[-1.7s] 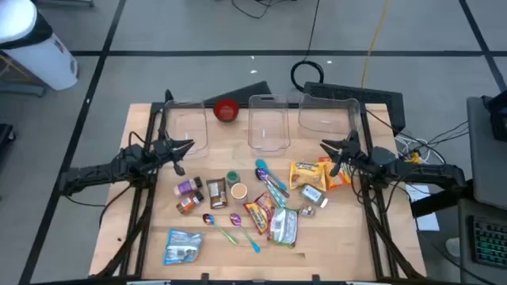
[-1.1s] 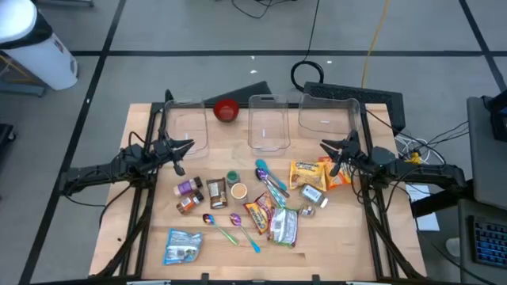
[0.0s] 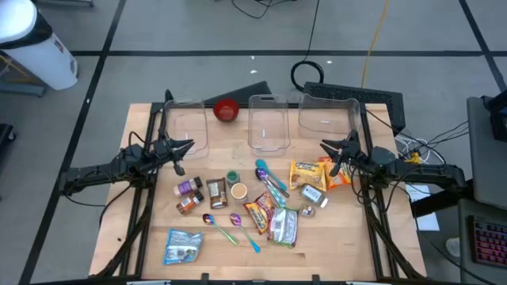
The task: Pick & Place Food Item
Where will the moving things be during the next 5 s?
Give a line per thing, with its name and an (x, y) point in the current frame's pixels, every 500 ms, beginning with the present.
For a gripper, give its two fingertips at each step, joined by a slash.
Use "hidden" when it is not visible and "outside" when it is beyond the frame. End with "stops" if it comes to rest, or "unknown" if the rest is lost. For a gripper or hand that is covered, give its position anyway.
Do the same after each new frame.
robot's left gripper: (194, 141)/(195, 143) (194, 141)/(195, 143) (194, 141)/(195, 143) (194, 141)/(195, 143) (194, 141)/(195, 143) (194, 140)/(195, 142) (194, 140)/(196, 148) (188, 142)/(187, 157) (202, 146)/(202, 160) (203, 159)/(205, 171) (182, 172)/(187, 181)
robot's right gripper: (318, 148)/(319, 145) (318, 148)/(319, 145) (318, 148)/(319, 145) (318, 148)/(319, 145) (319, 146)/(320, 143) (319, 145)/(320, 143) (320, 148)/(320, 146) (312, 164)/(310, 154) (292, 177)/(291, 158) (284, 184)/(283, 166) (283, 186)/(282, 169)

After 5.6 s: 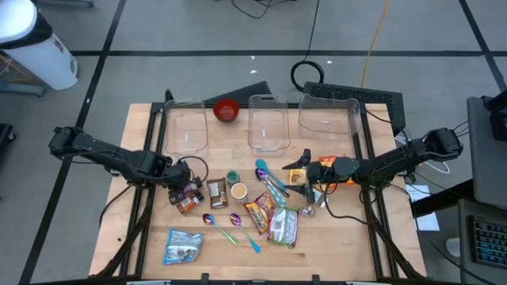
purple spice bottle: (188, 187) (188, 187) (188, 187) (188, 187) (188, 186) (188, 186) (193, 185) (206, 180) (227, 169) (245, 160) (256, 162)
robot's left gripper: (176, 180)/(180, 190) (181, 180)/(184, 189) (179, 182)/(183, 191) (183, 183)/(187, 192) (178, 181)/(183, 193) (181, 183)/(184, 194) (189, 185)/(191, 193) (203, 175)/(204, 185) (235, 167)/(234, 177) (256, 159)/(254, 170) (270, 162)/(268, 172)
robot's right gripper: (283, 186)/(282, 169) (282, 182)/(283, 166) (282, 182)/(283, 166) (282, 183)/(283, 166) (282, 183)/(283, 167) (282, 183)/(283, 167) (282, 183)/(283, 166) (282, 180)/(283, 164) (272, 182)/(273, 166) (258, 177)/(260, 160) (258, 175)/(260, 159)

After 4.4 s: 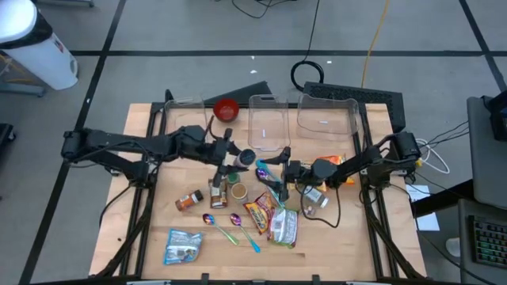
purple spice bottle: (243, 160) (254, 162) (263, 163) (263, 162) (263, 162) (263, 162) (261, 163) (261, 163) (261, 161) stops
robot's left gripper: (252, 158)/(250, 169) (269, 162)/(267, 172) (271, 161)/(269, 172) (271, 160)/(268, 173) (271, 158)/(268, 173) (271, 151)/(268, 167) (266, 140)/(263, 156) (268, 151)/(264, 166) (265, 146)/(262, 160) stops

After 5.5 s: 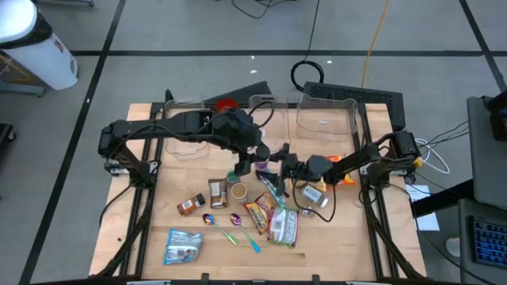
purple spice bottle: (262, 157) (259, 150) (244, 136) (224, 133) (203, 130) (190, 124) (190, 119) (191, 117) (193, 114) (196, 111) (197, 110)
robot's left gripper: (264, 144)/(264, 156) (262, 142)/(262, 154) (244, 123)/(247, 135) (223, 123)/(228, 132) (196, 122)/(203, 129) (182, 114)/(191, 120) (182, 110)/(190, 114) (187, 108)/(196, 111) (187, 105)/(196, 108) (192, 101)/(200, 105) (193, 101)/(202, 105)
robot's right gripper: (257, 173)/(259, 160) (263, 170)/(265, 155) (277, 159)/(281, 145) (292, 149)/(297, 136) (295, 151)/(299, 138) (296, 149)/(300, 137) (295, 150)/(300, 138) (292, 153)/(296, 142) (292, 150)/(297, 139) stops

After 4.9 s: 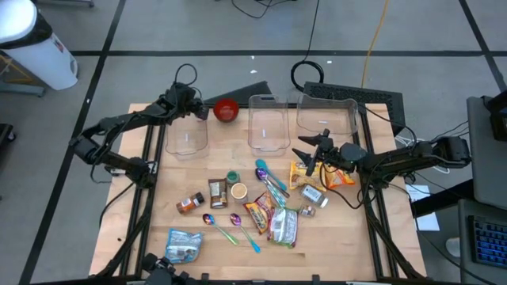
robot's left gripper: (193, 102)/(202, 105) (192, 102)/(202, 105) (192, 102)/(202, 106) (191, 101)/(201, 105) (189, 94)/(199, 98) (210, 105)/(217, 111) (226, 110)/(229, 120) (230, 135)/(229, 147) (222, 151)/(222, 164) (209, 159)/(211, 172) (204, 168)/(205, 181)

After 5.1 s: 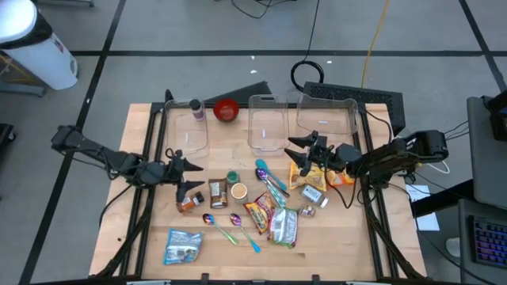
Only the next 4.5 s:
orange spice bottle: (190, 203) (190, 203) (190, 203) (190, 203) (190, 203) (190, 203) (189, 201) (187, 199) (194, 185) (212, 169)
robot's left gripper: (204, 170)/(205, 183) (200, 187)/(200, 199) (188, 193)/(191, 204) (183, 194)/(187, 205) (180, 196)/(186, 207) (181, 199)/(185, 210) (181, 199)/(185, 206) (179, 196)/(182, 203) (191, 185)/(193, 193) (214, 163)/(215, 173)
robot's right gripper: (284, 149)/(287, 139) (284, 149)/(287, 139) (284, 149)/(287, 140) (283, 151)/(286, 141) (283, 151)/(286, 141) (283, 152)/(286, 142) (282, 153)/(286, 143) (282, 153)/(286, 143) (282, 153)/(286, 143) (281, 164)/(281, 151)

